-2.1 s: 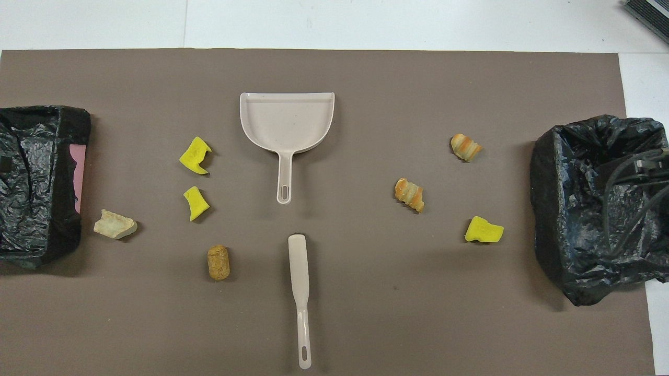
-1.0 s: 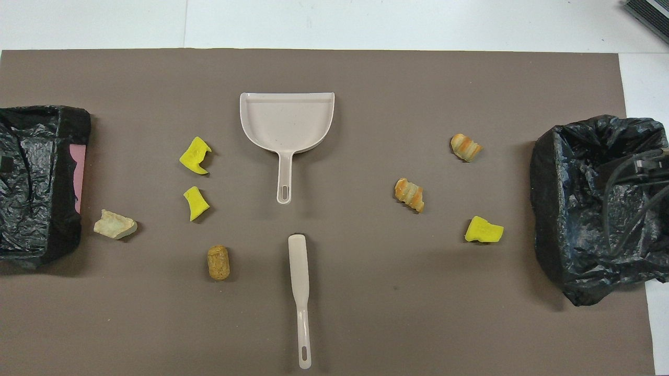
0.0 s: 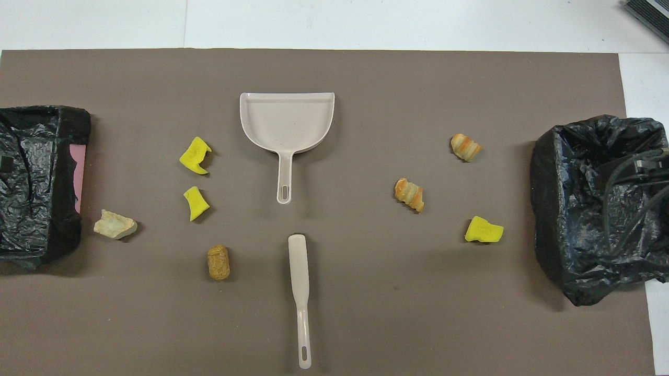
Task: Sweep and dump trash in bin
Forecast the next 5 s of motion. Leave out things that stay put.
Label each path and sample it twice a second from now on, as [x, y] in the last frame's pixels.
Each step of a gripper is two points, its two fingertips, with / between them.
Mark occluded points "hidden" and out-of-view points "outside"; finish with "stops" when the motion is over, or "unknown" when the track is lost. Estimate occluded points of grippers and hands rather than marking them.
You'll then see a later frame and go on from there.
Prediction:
beige hand brush: [300, 297] [300, 297] [300, 297] [300, 297] [300, 297] [300, 297] [300, 297] [298, 297] [243, 295] [183, 291] [98, 250]
robot's left gripper: [4, 164]/outside [17, 166]/outside [109, 183]/[48, 175] [255, 227]/[206, 223] [308, 273]/[266, 270] [312, 303]/[272, 299] [317, 331]/[291, 328] [296, 339]/[284, 338] [232, 337]/[219, 338] [159, 301]/[145, 306] [102, 271]/[89, 276]
robot's right gripper: [655, 183]/[599, 182] [655, 183]/[599, 182] [652, 193]/[596, 194] [625, 190]/[570, 195] [522, 180]/[472, 188] [424, 178]/[379, 182] [366, 179]/[324, 178] [316, 177]/[276, 173] [306, 188]/[268, 184] [309, 184]/[273, 181] [299, 174]/[286, 173]

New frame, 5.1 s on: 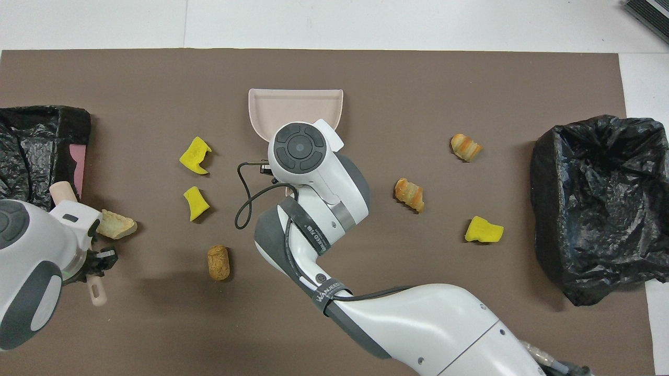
beige dustpan: [295, 128] [292, 124] [297, 124] [318, 140] [326, 173] [327, 190] [324, 193] [320, 198] [320, 200] [322, 204] [323, 213]
beige hand brush: [78, 241] [79, 242] [97, 243] [161, 231] [152, 236] [160, 236] [190, 231] [252, 228] [268, 233] [244, 252] [215, 281]
small yellow sponge wedge: [195, 203] [195, 203] [195, 203] [200, 203] [206, 202] [220, 204] [240, 208] [301, 223] [312, 228] [315, 232] [318, 242]
pale bread chunk with striped crust: [115, 225] [115, 225] [118, 225] [180, 213] [189, 211] [201, 209] [220, 208] [277, 210] [303, 208] [305, 211] [306, 223]
robot's left gripper: [96, 271]/[82, 276] [106, 274]/[93, 278] [160, 264]/[148, 266] [169, 257]/[157, 258] [146, 261]/[133, 262] [165, 272]/[153, 273] [217, 260]/[206, 261] [258, 265]/[248, 264] [277, 263]/[266, 262] [245, 290]/[233, 294] [227, 311]/[216, 319]
robot's right gripper: [300, 174]/[286, 173] [314, 171]/[301, 174] [350, 165]/[339, 173] [382, 169]/[376, 181] [393, 178]/[391, 192] [384, 186]/[383, 199] [379, 187]/[379, 200] [377, 191]/[376, 204] [377, 191]/[377, 204] [383, 198]/[383, 211] [381, 202]/[382, 216]

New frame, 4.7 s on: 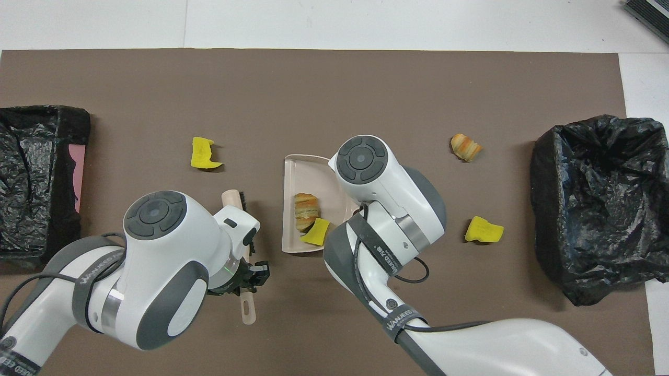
beige dustpan: [323, 205] [323, 218] [323, 225] [323, 223] [326, 219] [330, 211] [330, 210] [330, 208] [329, 207] [338, 201] [338, 195]
beige hand brush: [239, 254] [202, 294] [219, 285] [258, 260] [285, 237] [245, 205] [168, 169] [162, 184] [201, 204] [266, 231] [266, 236]
curved yellow sponge piece: [204, 154] [204, 154] [204, 154] [204, 154] [204, 154] [204, 154] [204, 154] [205, 154] [242, 178] [303, 197] [313, 194]
small yellow sponge wedge: [316, 233] [319, 247] [321, 253] [323, 251] [325, 247] [326, 239] [326, 238] [324, 236] [323, 235] [334, 231] [336, 224]
pale bread chunk with striped crust: [305, 212] [306, 228] [309, 235] [313, 231] [319, 225] [321, 215] [321, 214] [321, 212] [321, 210] [340, 207] [343, 201]
brown nugget: hidden [218, 262] [233, 252] [272, 225] [304, 201] [309, 190] [309, 189] [310, 186] [310, 185] [329, 182] [333, 176]
robot's left gripper: [237, 299]/[225, 305] [223, 319]/[211, 327] [235, 308]/[225, 316] [266, 271]/[256, 277] [306, 272]/[295, 274] [250, 237]/[238, 239] [154, 203]/[143, 201] [147, 217]/[136, 213] [214, 247]/[205, 242] [272, 269]/[262, 265] [262, 268]/[251, 266]

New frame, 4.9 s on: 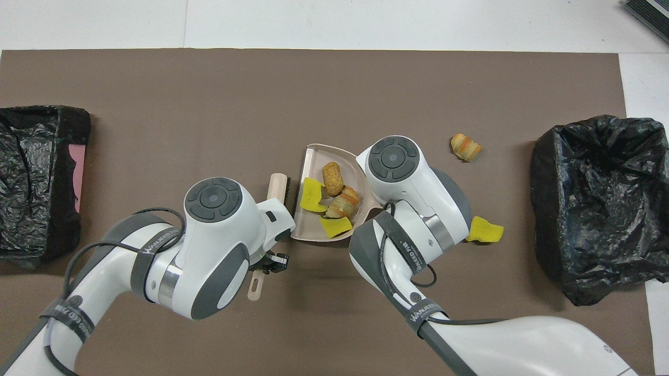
beige dustpan: [338, 197] [340, 188] [350, 178] [418, 161] [509, 154] [593, 167] [661, 201] [668, 224] [668, 230] [654, 215] [592, 210]
beige hand brush: [268, 234] [259, 242] [261, 256] [272, 297] [279, 326] stops
curved yellow sponge piece: [313, 195] [315, 188] [324, 180] [388, 162] [474, 153] [556, 167] [620, 199] [618, 222] [618, 230] hidden hidden
small yellow sponge wedge: [336, 226] [338, 218] [348, 210] [413, 197] [501, 191] [586, 203] [658, 236] [664, 259] [653, 266] hidden hidden
pale bread chunk with striped crust: [343, 203] [344, 195] [353, 187] [419, 172] [508, 165] [593, 176] [662, 209] [663, 231] [650, 238] hidden hidden
brown nugget: [332, 178] [334, 170] [342, 161] [408, 144] [496, 136] [578, 148] [649, 178] [652, 200] [622, 207] hidden hidden
robot's left gripper: [265, 268]/[254, 266] [258, 281]/[246, 280] [284, 321]/[272, 322] [288, 359]/[276, 361] [287, 362]/[274, 364] [306, 327]/[266, 331] [276, 237]/[231, 239] [190, 188]/[138, 183] [84, 157]/[23, 151] [57, 157]/outside [41, 162]/outside
robot's right gripper: [399, 198]/[397, 211] [402, 185]/[401, 197] [446, 166]/[445, 179] [502, 161]/[501, 175] [601, 158]/[599, 173] outside outside outside outside outside outside

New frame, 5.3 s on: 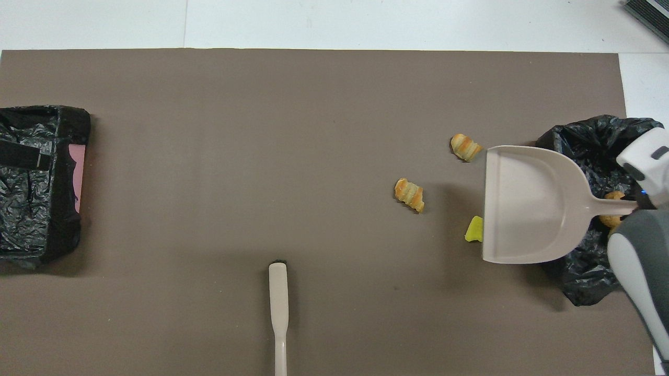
beige dustpan: [544, 206] [480, 190] [398, 166] [370, 158] [306, 159] [301, 157] stops
robot's left gripper: [42, 162]/outside [42, 162]/outside [42, 162]/outside [42, 162]/outside [42, 162]/outside [42, 164]/outside [87, 156]/[28, 144] [235, 152]/[185, 145] [318, 174]/[278, 173] [322, 200]/[285, 199] [311, 199]/[295, 199]
robot's right gripper: [617, 199]/[617, 216] [521, 207]/[514, 220] [440, 218]/[428, 226] [361, 219]/[347, 221] [312, 211]/[298, 212] [341, 201]/[302, 202] [325, 254]/[284, 257] [311, 324]/[270, 329] [306, 346]/[272, 350] [301, 351]/[273, 354] [286, 349]/[275, 350]

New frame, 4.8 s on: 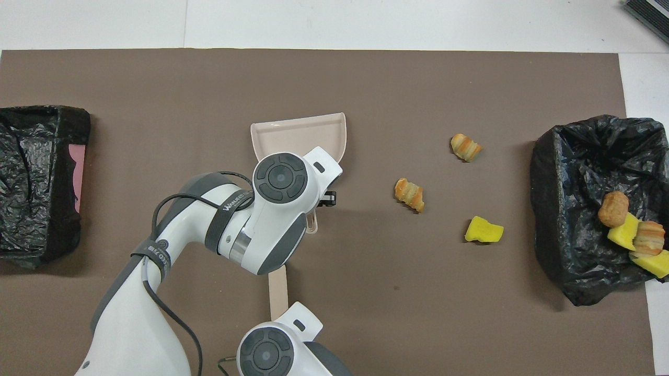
beige dustpan: [301, 157] [301, 154] [280, 130] [276, 139] [273, 145] [290, 171] [298, 186] [297, 189] [292, 186] stops
beige hand brush: [279, 324] [280, 321] [342, 281] [419, 258] [473, 242] [482, 261] [443, 256] [365, 239] [347, 226] [420, 195] [463, 181]
striped croissant piece: [409, 194] [409, 194] [409, 194] [409, 194] [409, 194] [409, 194] [391, 189] [345, 176] [307, 165] [303, 162] [301, 160]
broad yellow sponge piece: [483, 231] [483, 231] [483, 231] hidden hidden [466, 227] [421, 219] [342, 213] [302, 211] stops
robot's left gripper: [318, 201]/[290, 201] [299, 190]/[286, 190] [268, 178]/[255, 174] [236, 176]/[226, 167] [231, 181]/[226, 169] [250, 200]/[247, 187] [250, 205]/[247, 192] [246, 206]/[244, 194] [242, 205]/[240, 193] [242, 206]/[238, 193] [234, 203]/[230, 190]
robot's right gripper: [289, 351]/[278, 352] [300, 340]/[289, 340] [347, 301]/[336, 298] [439, 285]/[427, 281] [497, 298]/[486, 293] [476, 289]/[466, 286] [424, 266]/[414, 265] [351, 268]/[340, 268] [348, 252]/[338, 253] [427, 218]/[416, 218] [511, 196]/[499, 199]

